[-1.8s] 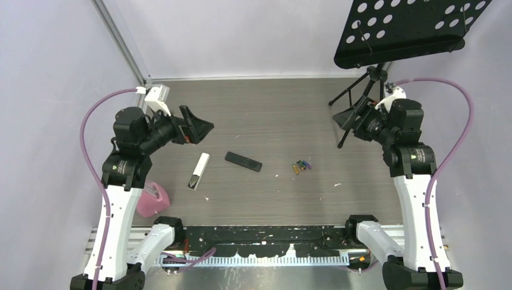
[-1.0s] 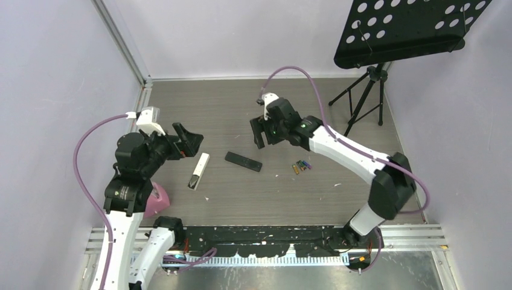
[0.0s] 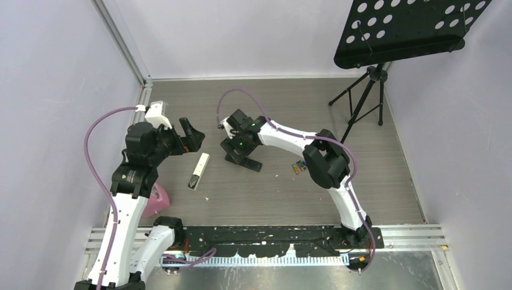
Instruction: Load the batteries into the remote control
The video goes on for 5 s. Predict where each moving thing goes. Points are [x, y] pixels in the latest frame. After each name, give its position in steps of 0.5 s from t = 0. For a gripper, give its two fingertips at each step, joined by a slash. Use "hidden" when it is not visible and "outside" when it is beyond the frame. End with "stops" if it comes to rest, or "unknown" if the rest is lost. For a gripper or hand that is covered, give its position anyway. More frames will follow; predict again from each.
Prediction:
black remote control: [243, 162] [244, 157] [244, 152] [236, 128] [224, 107] [224, 107] [227, 109] [223, 119] [224, 130] [227, 135] [235, 122]
black battery cover: [255, 166] [254, 164] [253, 163] [239, 130] [224, 95] [224, 96] [229, 97] [229, 106] [233, 119] [238, 126] [249, 116]
robot's left gripper: [180, 136]/[203, 133] [180, 136]/[203, 134] [188, 140]/[209, 138] [215, 145]/[227, 141] [229, 139]/[233, 131] [233, 132]/[234, 128] [231, 132]/[234, 131] [220, 138]/[226, 143] [217, 145]/[223, 152] [214, 142]/[225, 154] [219, 128]/[233, 130]
robot's right gripper: [236, 162]/[247, 151] [238, 160]/[243, 153] [239, 152]/[245, 147] [234, 113]/[241, 115] [222, 100]/[223, 105] [222, 105]/[223, 110] [227, 107]/[233, 116] [227, 115]/[239, 122] [229, 122]/[238, 125] [230, 126]/[233, 127] [247, 115]/[249, 116]

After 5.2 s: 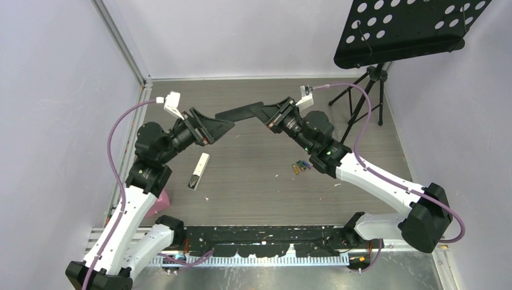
black remote control: [239, 113] [245, 102] [238, 105] [237, 107] [238, 110] [244, 121] [245, 125] [246, 126] [241, 120] stops
black battery cover: [255, 109] [263, 100] [255, 103] [254, 105] [256, 109] [262, 125] [263, 131] [263, 132] [259, 124] [256, 122] [254, 123]
robot's left gripper: [223, 123]/[233, 122] [229, 120]/[233, 111] [234, 109]/[233, 104] [234, 108]/[233, 104] [236, 112]/[236, 111] [241, 120]/[241, 119] [242, 124]/[242, 123] [242, 122]/[241, 121] [236, 117]/[236, 116] stops
robot's right gripper: [251, 108]/[253, 110] [259, 99]/[260, 100] [250, 102]/[250, 104] [250, 105]/[250, 106] [252, 104]/[256, 115] [253, 119]/[258, 125] [247, 120]/[248, 123] [252, 121]/[252, 122] [253, 118]/[255, 122] [253, 119]/[255, 123] [257, 125]/[259, 129]

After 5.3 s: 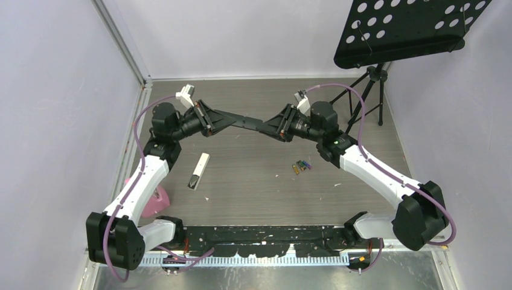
black remote control: [238, 121] [235, 123] [233, 132] [234, 141] [234, 143] [236, 147] [237, 152] [236, 146] [235, 131] [235, 128] [228, 133]
black battery cover: [254, 124] [252, 123] [258, 118] [263, 142] [262, 150] hidden hidden hidden [262, 150] stops
robot's left gripper: [234, 120]/[234, 119] [233, 122]/[234, 121] [231, 131]/[232, 130] [231, 141]/[233, 142] [232, 143]/[233, 144] [233, 144]/[234, 145] [236, 152]/[236, 153] [235, 134]/[238, 140] [232, 115]/[233, 115] [240, 116]/[240, 116] [229, 123]/[230, 123]
robot's right gripper: [258, 128]/[260, 130] [258, 125]/[259, 126] [264, 120]/[265, 121] [265, 144]/[266, 145] [264, 146]/[273, 152] [253, 134]/[259, 137] [243, 163]/[243, 162] [239, 152]/[239, 151] [239, 138]/[239, 138] [236, 138]/[236, 138] [256, 138]/[262, 139]

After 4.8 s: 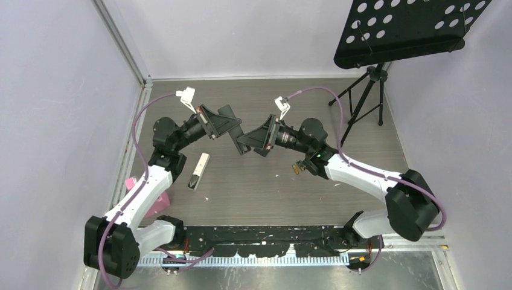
black remote control: [234, 130] [226, 135] [222, 139] [219, 141] [220, 142] [223, 141] [231, 137] [236, 134] stops
orange and black battery: [295, 170] [295, 170] [295, 170] [295, 170] [295, 170] [295, 169] [271, 155] [249, 143] [244, 143] stops
robot's left gripper: [239, 119]/[240, 119] [221, 131]/[223, 130] [221, 132]/[223, 132] [222, 133]/[224, 133] [223, 134]/[225, 134] [225, 134]/[227, 133] [238, 131]/[239, 130] [240, 123]/[240, 123] stops
robot's right gripper: [239, 138]/[242, 138] [280, 150]/[286, 151] [291, 167]/[298, 167] [292, 169]/[298, 168] [293, 167]/[297, 167] [293, 166]/[295, 166] [269, 144]/[271, 144] [244, 144]/[246, 144] [244, 143]/[246, 142] [242, 143]/[244, 142] [241, 147]/[243, 145]

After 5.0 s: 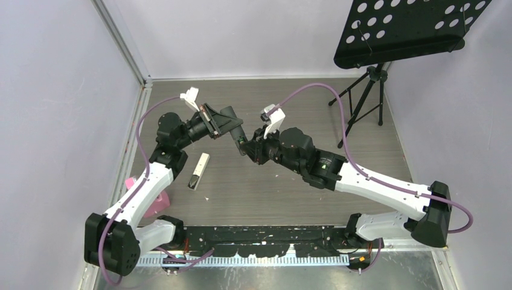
robot's right gripper: [241, 146]/[243, 145] [239, 147]/[241, 145] [238, 147]/[243, 144] [236, 148]/[245, 143] [235, 147]/[246, 141] [237, 145]/[248, 139] [251, 133]/[268, 133] [241, 127]/[255, 133] [234, 125]/[244, 133] [234, 127]/[240, 132] [235, 128]/[239, 131]

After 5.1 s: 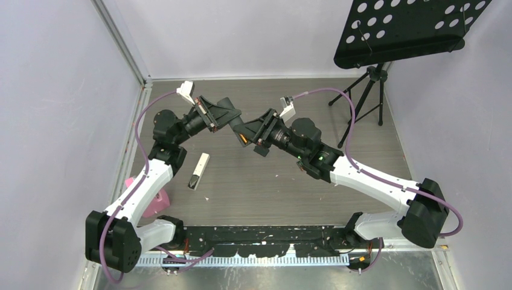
robot's right gripper: [235, 128]/[239, 131] [235, 127]/[238, 130] [235, 129]/[238, 131] [234, 129]/[241, 134] [244, 129]/[247, 131] [245, 130]/[246, 131] [241, 130]/[242, 131] [239, 134]/[241, 134] [243, 136]/[251, 137] [249, 142]/[254, 142] [246, 140]/[249, 139]

